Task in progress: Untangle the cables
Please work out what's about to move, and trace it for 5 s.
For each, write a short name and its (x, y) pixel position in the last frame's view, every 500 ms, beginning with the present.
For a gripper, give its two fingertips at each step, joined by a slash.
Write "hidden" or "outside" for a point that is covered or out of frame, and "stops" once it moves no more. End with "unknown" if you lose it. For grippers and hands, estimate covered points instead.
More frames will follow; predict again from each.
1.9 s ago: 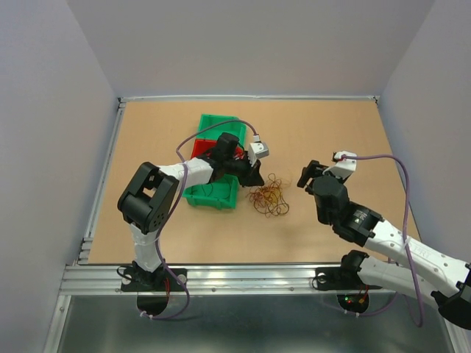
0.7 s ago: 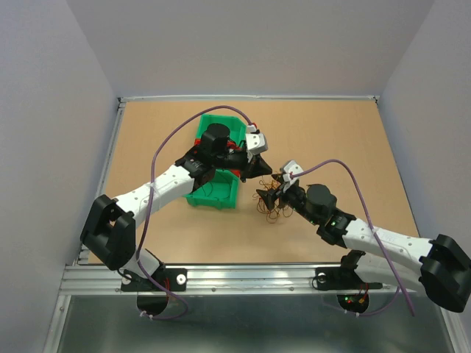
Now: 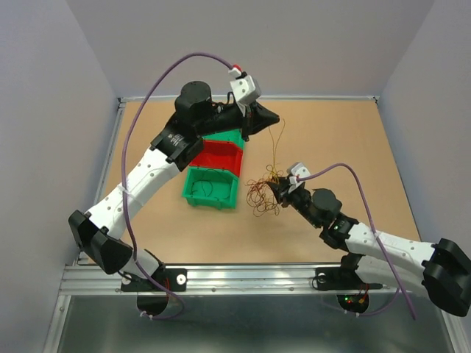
tangled cable bundle: (265, 192) (275, 191) (290, 185) (304, 193) (304, 202) stops
thin yellow cable: (275, 154) (287, 96) (279, 71) (257, 99) (229, 126) (227, 151) (217, 153) (216, 153) (215, 155) stops
thin dark brown cable: (264, 196) (275, 194) (289, 186) (301, 195) (300, 207) stops
thin yellow cable: (269, 187) (279, 186) (293, 184) (307, 192) (309, 201) stops
robot's left gripper: (280, 118)/(280, 118) (276, 42)/(276, 42) (261, 15)/(261, 15) (246, 57)/(246, 57) (222, 100)/(222, 100) (216, 123)/(216, 123) (200, 128)/(200, 128) (193, 133)/(193, 133) (187, 132)/(187, 132) (195, 139)/(195, 139) (195, 140)/(195, 140)
robot's right gripper: (267, 180)/(272, 177) (281, 174)/(283, 173) (308, 173)/(314, 174) (301, 163)/(324, 165) (302, 164)/(326, 166) (302, 163)/(325, 165) (301, 163)/(325, 164) (301, 164)/(324, 165) (289, 171)/(309, 168) (237, 163)/(248, 151) (215, 163)/(218, 157)

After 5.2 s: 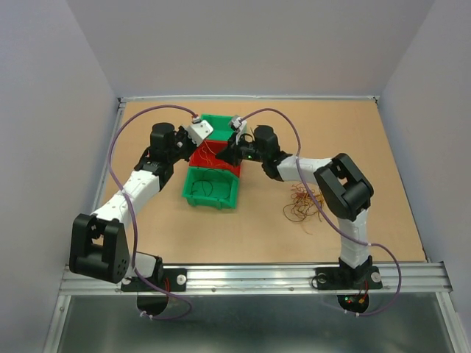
thin yellow cable: (212, 156) (214, 157) (218, 160) (223, 163) (225, 165) (225, 165) (220, 166) stops
robot's left gripper: (196, 140)/(196, 140) (211, 149)/(211, 149) (212, 151)/(212, 151) (213, 153)/(213, 153) (220, 161)/(220, 161) (219, 159)/(220, 161) (214, 149)/(223, 164) (206, 139)/(219, 159) (228, 154)/(240, 174) (288, 175)/(294, 192) (303, 187)/(308, 200)
robot's right gripper: (215, 156)/(215, 156) (214, 154)/(214, 154) (218, 162)/(220, 160) (220, 153)/(227, 147) (250, 168)/(259, 163) (259, 167)/(269, 162) (260, 166)/(270, 162) (266, 168)/(280, 162) (290, 167)/(314, 169) (329, 163)/(349, 174) (331, 165)/(352, 176)

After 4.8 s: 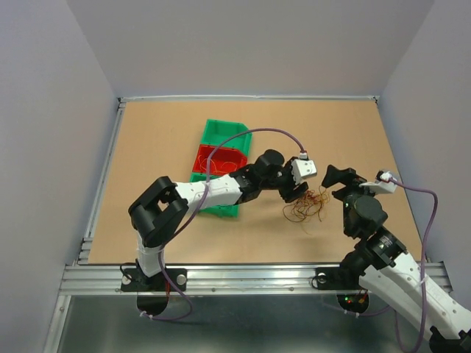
tangled cable bundle: (304, 204) (304, 204) (304, 205) (303, 194) (302, 195) (290, 194) (285, 194) stops
thin dark brown cable: (300, 207) (300, 207) (299, 205) (294, 184) (294, 169) (282, 111) (249, 96) (211, 93) (205, 112) (213, 159) (214, 174)
thin yellow cable: (309, 203) (309, 203) (308, 204) (306, 198) (304, 199) (290, 196) (285, 195) (282, 195) stops
robot's left gripper: (302, 180)/(307, 194) (301, 194)/(304, 202) (301, 193)/(301, 193) (293, 163)/(293, 163) (297, 151)/(297, 151) (289, 55)/(289, 55) outside (204, 34)/(204, 34) (205, 68)/(205, 68) (202, 114)/(202, 114) (208, 131)/(208, 131)
robot's right gripper: (331, 165)/(351, 175) (332, 165)/(353, 176) (316, 169)/(338, 175) (302, 172)/(323, 172) (274, 181)/(290, 173) (283, 173)/(291, 172) (298, 168)/(304, 168) (305, 163)/(311, 164) (287, 164)/(308, 162) (283, 166)/(304, 162) (283, 166)/(303, 161)

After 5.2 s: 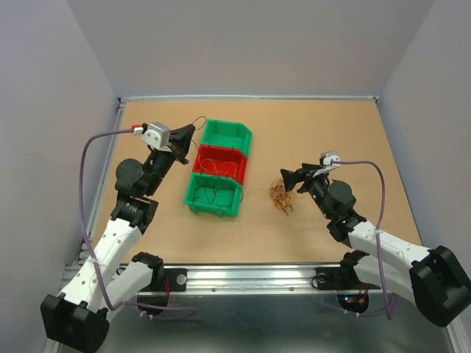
thin dark brown cable: (212, 167) (200, 162) (201, 164) (202, 165) (199, 165) (198, 167) (198, 170) (199, 178) (202, 190) (205, 196) (204, 196)
robot's left gripper: (193, 125)/(193, 125) (163, 119)/(163, 119) (178, 124)/(178, 124) (180, 125)/(180, 125) (181, 125)/(181, 125) (186, 128)/(186, 128) (188, 129)/(188, 129) (198, 144)/(198, 144) (203, 163)/(203, 163) (206, 188)/(206, 188) (205, 191)/(206, 201)
robot's right gripper: (282, 168)/(301, 163) (269, 183)/(284, 172) (242, 193)/(248, 184) (227, 188)/(232, 182) (229, 187)/(229, 187) (217, 192)/(217, 192) (214, 189)/(214, 189) (212, 196)/(216, 190) (215, 193)/(224, 181) (224, 185)/(235, 174) (246, 175)/(259, 167)

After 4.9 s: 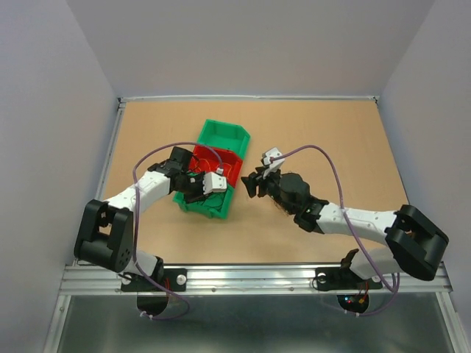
tangled cable bundle: (282, 193) (282, 193) (282, 193) (282, 193) (282, 193) (282, 193) (282, 193) (283, 194) (276, 191) (266, 169) (286, 163)
thin yellow cable: (281, 195) (281, 195) (281, 195) (281, 195) (281, 195) (281, 195) (281, 195) (282, 195) (277, 187) (282, 143) (250, 107)
robot's left gripper: (206, 195)/(206, 200) (209, 166)/(212, 182) (263, 170)/(265, 191) (281, 182)/(284, 193) (270, 175)/(275, 188) (269, 171)/(275, 184) (276, 186)/(279, 196) (277, 190)/(277, 190) (274, 174)/(274, 174) (290, 108)/(290, 108) (206, 43)/(206, 43)
robot's right gripper: (242, 176)/(256, 167) (268, 176)/(283, 171) (284, 178)/(300, 177) (306, 174)/(322, 176) (304, 176)/(320, 177) (303, 176)/(319, 178) (303, 176)/(319, 177) (288, 178)/(301, 176) (277, 173)/(292, 169) (271, 172)/(277, 170) (297, 160)/(301, 161)

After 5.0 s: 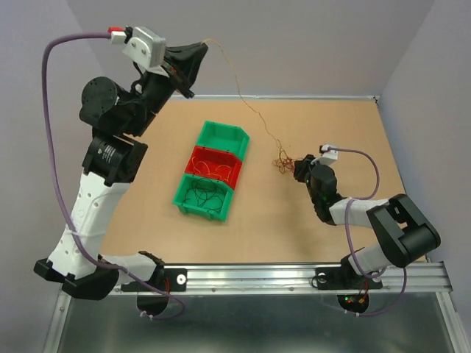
tangled cable bundle: (286, 163) (280, 168) (279, 168) (279, 168) (275, 147) (312, 129) (270, 169) (262, 176) stops
thin yellow cable: (250, 107) (229, 120) (233, 127) (232, 126) (248, 116) (270, 95) (284, 100) (238, 135) (235, 134) (218, 151) (214, 165)
robot's left gripper: (206, 43)/(206, 43) (186, 66)/(186, 66) (191, 83)/(191, 83) (186, 85)/(186, 85) (199, 108)/(199, 108) (213, 111)/(213, 111) (217, 114)/(217, 114) (217, 114)/(217, 114) (211, 115)/(211, 115) (211, 136)/(211, 136) (212, 156)/(212, 156)
robot's right gripper: (297, 160)/(301, 161) (290, 161)/(308, 163) (263, 162)/(279, 150) (253, 153)/(253, 153) (290, 79)/(290, 79) (299, 107)/(299, 107) (329, 51)/(329, 51) (277, 161)/(277, 161) (261, 147)/(261, 147) (223, 161)/(223, 161) (220, 175)/(220, 175)

